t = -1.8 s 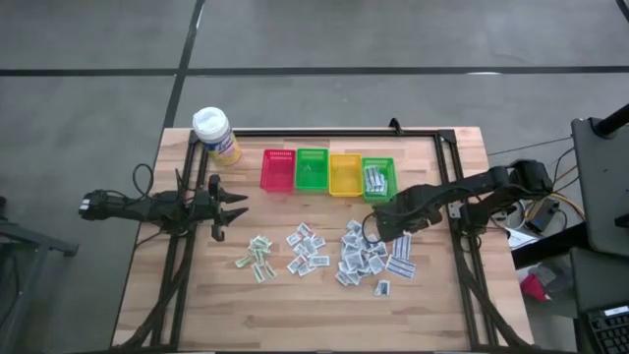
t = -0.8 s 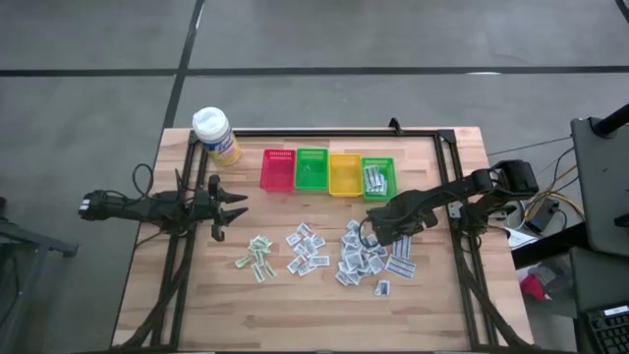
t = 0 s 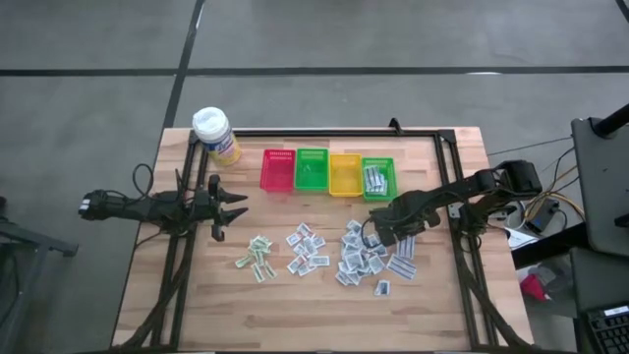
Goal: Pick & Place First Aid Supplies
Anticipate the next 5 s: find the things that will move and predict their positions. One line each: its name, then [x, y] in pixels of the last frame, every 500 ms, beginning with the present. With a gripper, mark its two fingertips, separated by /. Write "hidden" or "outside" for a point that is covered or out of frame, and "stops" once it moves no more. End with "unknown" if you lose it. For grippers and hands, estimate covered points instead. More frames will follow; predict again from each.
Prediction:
long blue-striped white packet: [406, 244] [404, 243] [404, 243] [404, 242] [405, 242] [407, 235] [408, 235] [394, 229] [383, 219] [390, 206] [378, 183]
robot's right gripper: [403, 236]/[409, 233] [406, 239]/[414, 237] [406, 243]/[413, 242] [407, 241]/[409, 241] [410, 240]/[410, 240] [411, 233]/[411, 233] [412, 232]/[412, 232] [403, 226]/[403, 226] [380, 211]/[380, 211] [387, 207]/[387, 206] [381, 177]/[381, 177]

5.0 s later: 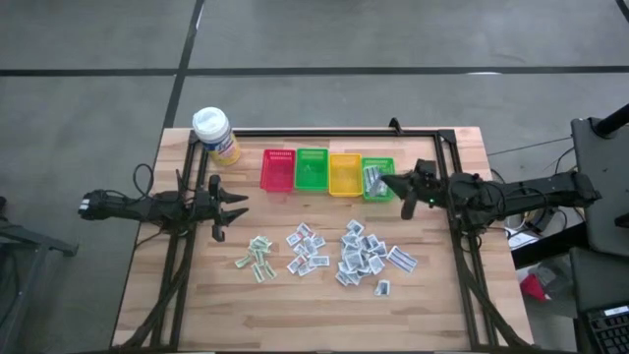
long blue-striped white packet: [378, 183] [380, 169] [389, 162] [399, 154] [403, 149] [392, 156] [385, 167] [382, 173] [379, 178] stops
robot's right gripper: [381, 177]/[381, 177] [386, 163]/[386, 163] [397, 159]/[397, 159] [414, 149]/[414, 149] [411, 147]/[411, 147] [400, 153]/[400, 153] [389, 163]/[389, 163] [383, 174]/[383, 174] [381, 175]/[381, 175] [380, 176]/[383, 174] [384, 181]/[390, 177]

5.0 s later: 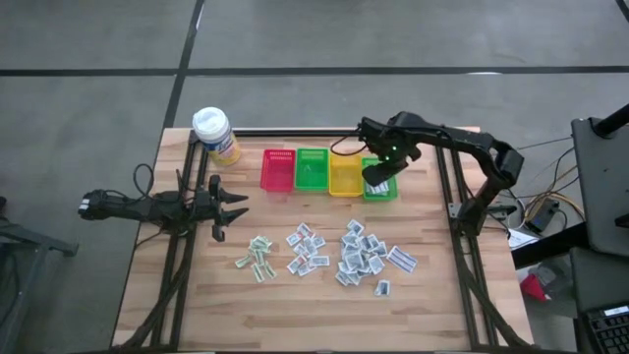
robot's right gripper: [384, 181]/[390, 177] [389, 199]/[394, 195] [393, 228]/[399, 223] [400, 242]/[408, 236] [396, 249]/[405, 243] [396, 254]/[405, 247] [393, 252]/[403, 246] [394, 254]/[403, 248] [396, 254]/[403, 249] [399, 252]/[402, 251] [401, 251]/[401, 251]

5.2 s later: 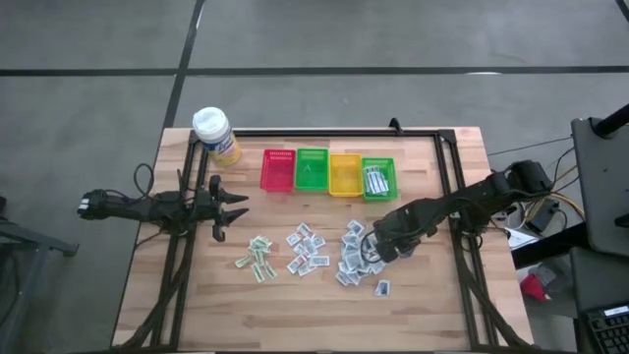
long blue-striped white packet: [401, 248] [403, 243] [400, 231] [403, 228] [407, 224] [397, 223] [388, 219] [384, 201] [380, 183] [377, 181] [376, 180]
robot's right gripper: [401, 249]/[401, 249] [395, 244]/[395, 244] [385, 224]/[385, 224] [391, 220]/[391, 220] [397, 221]/[397, 221] [376, 217]/[376, 217] [378, 215]/[378, 215] [379, 181]/[379, 181] [383, 168]/[383, 168] [377, 170]/[377, 170] [373, 168]/[373, 168]

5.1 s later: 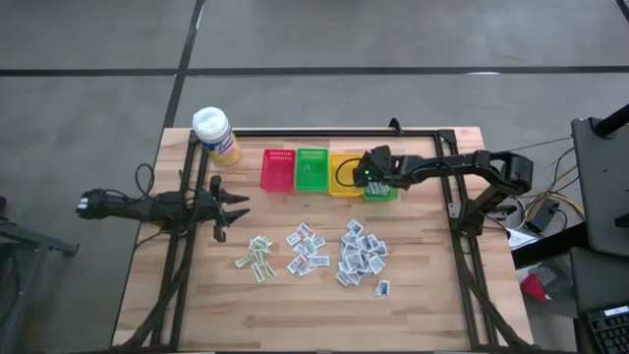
robot's right gripper: [373, 168]/[374, 168] [373, 167]/[379, 165] [382, 179]/[389, 174] [377, 224]/[380, 218] [388, 267]/[390, 262] [388, 279]/[389, 274] [385, 287]/[386, 279] [383, 290]/[384, 279] [383, 289]/[383, 279] [385, 285]/[386, 276] [390, 281]/[391, 275]

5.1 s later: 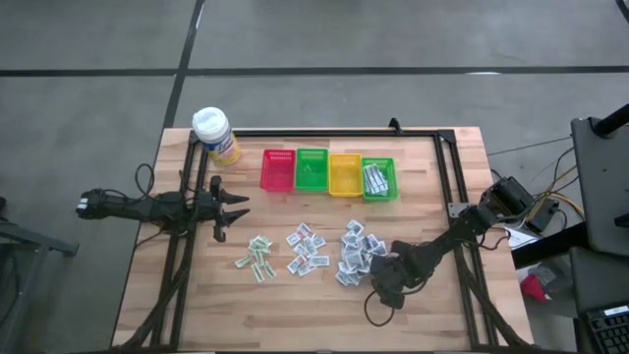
small white sachet: hidden hidden hidden [389, 267] [383, 249] [386, 232] [403, 224] [384, 200] [371, 193] [357, 183] [347, 170]
robot's right gripper: [391, 280]/[392, 275] [392, 277]/[392, 276] [404, 278]/[404, 278] [403, 276]/[403, 276] [382, 241]/[382, 241] [385, 231]/[385, 231] [400, 222]/[400, 222] [387, 199]/[387, 199] [374, 198]/[374, 198] [362, 180]/[362, 180] [351, 166]/[351, 166]

